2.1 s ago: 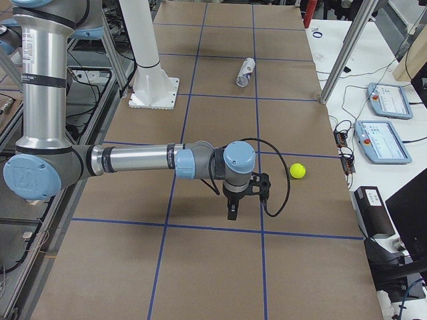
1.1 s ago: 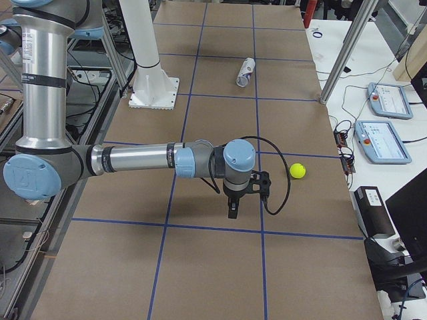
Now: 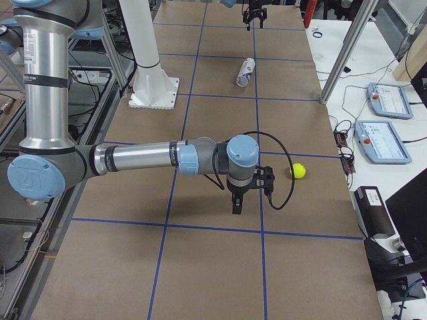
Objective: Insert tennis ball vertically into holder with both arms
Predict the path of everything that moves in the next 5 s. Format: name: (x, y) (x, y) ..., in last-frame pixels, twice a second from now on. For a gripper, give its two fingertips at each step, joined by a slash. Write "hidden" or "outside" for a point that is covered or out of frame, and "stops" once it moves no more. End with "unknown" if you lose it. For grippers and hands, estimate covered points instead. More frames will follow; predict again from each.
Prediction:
robot's left gripper: (259, 29)/(247, 32) (256, 50)/(241, 52) (248, 65)/(234, 66) (243, 73)/(230, 73) (244, 76)/(230, 76) (247, 79)/(233, 80) stops

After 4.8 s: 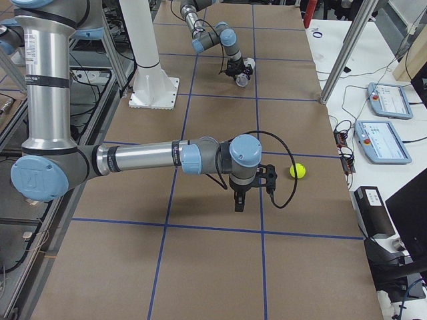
clear tennis ball can: (246, 72) (248, 68) (251, 64) (253, 61) (251, 60) (249, 60) (249, 64) (248, 67) (247, 70) stops
robot's left gripper: (248, 80)/(235, 80) (247, 80)/(237, 81) (252, 73)/(241, 75) (256, 59)/(244, 64) (255, 51)/(244, 58) (253, 43)/(243, 48) (253, 48)/(243, 53) (253, 52)/(243, 56) (253, 56)/(244, 59) (253, 56)/(242, 60) (253, 50)/(240, 54)
robot's right gripper: (239, 183)/(239, 206) (239, 184)/(239, 207) (239, 183)/(239, 206) (239, 181)/(239, 204) (240, 177)/(241, 200) (242, 175)/(242, 197) stops

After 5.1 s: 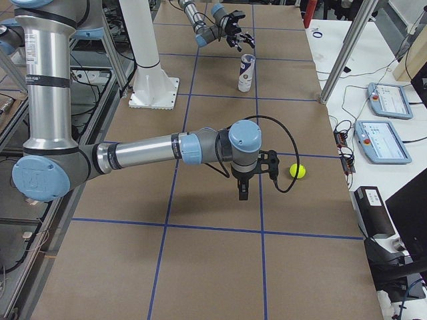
yellow tennis ball: hidden hidden (236, 159) (236, 159) (236, 159) (236, 159) (236, 160) (240, 155) (249, 142) (258, 128) (260, 123)
robot's left gripper: (253, 48)/(240, 52) (253, 39)/(241, 43) (249, 39)/(239, 43) (247, 49)/(237, 53) (247, 51)/(237, 55) (247, 51)/(237, 55) (248, 51)/(237, 55) (248, 51)/(238, 55) (244, 60)/(234, 65) (240, 72)/(230, 78) (241, 72)/(231, 78)
robot's right gripper: (242, 173)/(243, 195) (246, 167)/(248, 189) (247, 147)/(245, 166) (242, 140)/(241, 157) (241, 145)/(242, 160) (237, 151)/(239, 166) (236, 155)/(237, 169) (237, 153)/(238, 164) (247, 138)/(248, 150) (257, 123)/(259, 135) (260, 114)/(262, 127)

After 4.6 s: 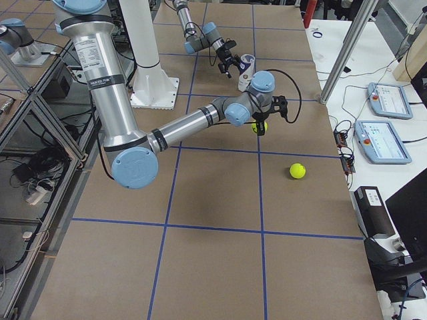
yellow tennis ball: (260, 127) (261, 123) (262, 119) (262, 117) (262, 117) (262, 115) (262, 99) (262, 78) (259, 61) (255, 56) (252, 52)
robot's left gripper: (240, 73)/(230, 78) (241, 72)/(231, 78) (244, 73)/(234, 79) (246, 73)/(236, 80) (247, 77)/(238, 85) (249, 77)/(240, 85) stops
robot's right gripper: (258, 122)/(260, 134) (260, 114)/(262, 126) (260, 113)/(262, 125) (260, 113)/(262, 125) (260, 113)/(262, 125) (260, 112)/(263, 124) (262, 104)/(265, 116) (263, 76)/(264, 88) (256, 56)/(257, 67) (251, 49)/(251, 60) (253, 49)/(253, 59)

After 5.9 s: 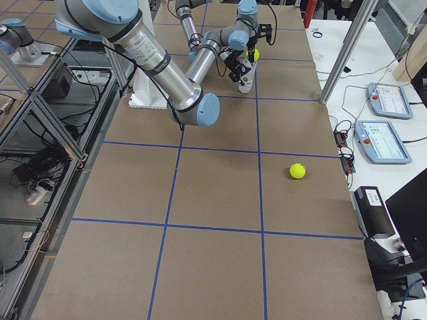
yellow tennis ball: (252, 55) (249, 71) (246, 85) (246, 85) (246, 85) hidden hidden (246, 85) stops
yellow tennis ball: (298, 171) (298, 171) (298, 171) (298, 171) (298, 171) (298, 171) (298, 171) (298, 171) (298, 171) (300, 163) (304, 153)
robot's right gripper: (252, 52)/(252, 62) (251, 52)/(251, 63) (251, 50)/(251, 63) (251, 50)/(251, 64) (260, 61)/(261, 74) (278, 84)/(281, 97) (296, 120)/(303, 132) (302, 146)/(313, 158) (299, 159)/(310, 171) (294, 164)/(304, 176) (295, 165)/(302, 174)

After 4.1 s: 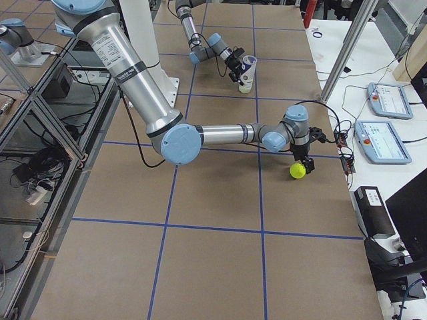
yellow tennis ball: (298, 171) (301, 160) (305, 150) (297, 125) (279, 87) (262, 50) (253, 51) (249, 59) (248, 71) (247, 77) (247, 77)
robot's right gripper: (297, 161)/(308, 173) (293, 165)/(303, 176) (298, 160)/(305, 169) (301, 112)/(306, 122) (279, 68)/(281, 78) (261, 46)/(262, 56) (251, 47)/(251, 57) (249, 50)/(249, 59) (248, 46)/(249, 59) (247, 44)/(247, 57) (246, 42)/(247, 55)

